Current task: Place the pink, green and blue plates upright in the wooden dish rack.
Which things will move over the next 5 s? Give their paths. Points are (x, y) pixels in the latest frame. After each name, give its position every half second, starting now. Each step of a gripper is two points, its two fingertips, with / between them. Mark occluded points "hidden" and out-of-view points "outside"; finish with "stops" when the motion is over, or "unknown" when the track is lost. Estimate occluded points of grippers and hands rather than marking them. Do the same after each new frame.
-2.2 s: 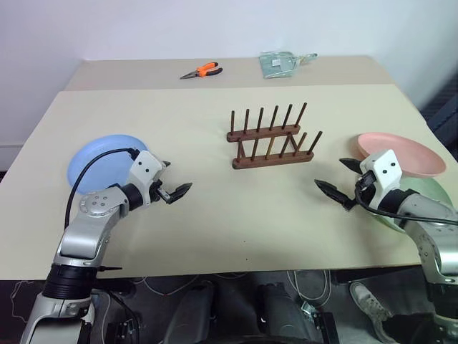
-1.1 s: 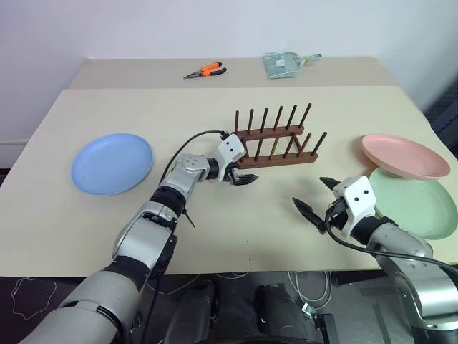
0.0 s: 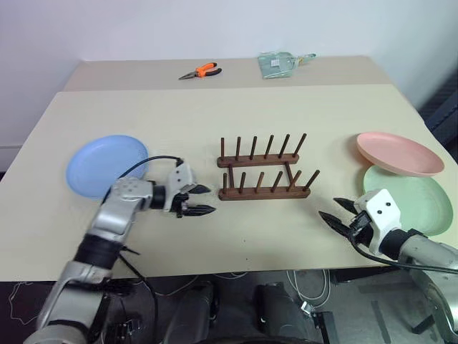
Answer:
wooden dish rack: (264, 172) (269, 169) (267, 151) (266, 148) (266, 148) (266, 149) (267, 150) (270, 151) (267, 150) stops
pink plate: (403, 156) (403, 156) (403, 156) (403, 156) (401, 100) (384, 76) (345, 101) (315, 122) (312, 125) (307, 125) (307, 125)
green plate: (411, 202) (411, 202) (411, 202) (411, 202) (411, 202) (411, 202) (411, 202) (411, 202) (411, 200) (423, 145) (346, 83)
left gripper: (216, 209)/(211, 190) (234, 205)/(232, 203) (246, 183)/(244, 180) (249, 188)/(248, 186) (252, 189)/(250, 187) (253, 189)/(252, 187) (252, 188)/(251, 186) (252, 188)/(250, 186) (254, 189)/(253, 187) (253, 191)/(252, 189) (238, 188)/(237, 186)
right gripper: (318, 211)/(333, 199) (296, 200)/(298, 197) (310, 175)/(316, 168) (369, 173)/(392, 147) (369, 132)/(383, 120) (359, 111)/(367, 106) (334, 116)/(342, 111) (327, 119)/(339, 111) (360, 169)/(377, 156) (385, 150)/(396, 143) (336, 76)/(344, 76)

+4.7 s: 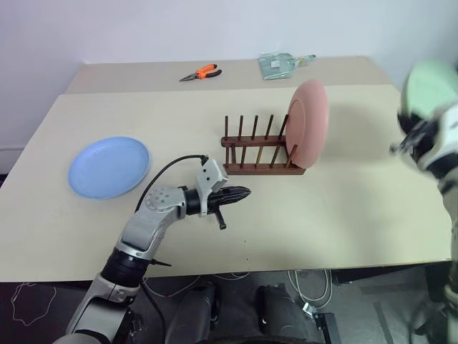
green plate: (432, 109) (289, 66) (278, 102) (270, 125) stops
blue plate: (110, 166) (110, 166) (110, 166) (110, 166) (117, 160) (150, 131) (195, 97) (213, 86) (209, 85) (204, 80) (219, 51)
left gripper: (251, 192)/(250, 190) (230, 185)/(228, 183) (232, 191)/(225, 180) (203, 186)/(187, 168) (86, 147)/(70, 147) (114, 121)/(106, 120) (153, 85)/(151, 82) (169, 67)/(166, 66) (165, 67)/(162, 66) (166, 51)/(145, 54) (152, 101)/(125, 98)
right gripper: (398, 115)/(408, 113) (295, 50)/(302, 52) (281, 61)/(290, 64) (257, 80)/(281, 70) (217, 144)/(236, 99) (218, 159)/(230, 115) (213, 154)/(222, 109) (213, 133)/(213, 128) (214, 158)/(214, 130) (212, 140)/(209, 131) (210, 78)/(216, 75)

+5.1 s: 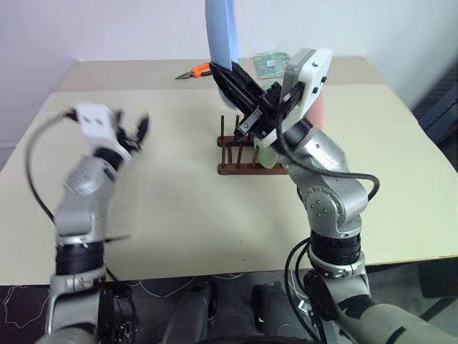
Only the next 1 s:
blue plate: (223, 44) (223, 96) (231, 125)
left gripper: (148, 115)/(121, 110) (178, 156)/(158, 147) (182, 159)/(162, 150)
right gripper: (210, 63)/(218, 61) (213, 102)/(223, 101) (216, 99)/(232, 100)

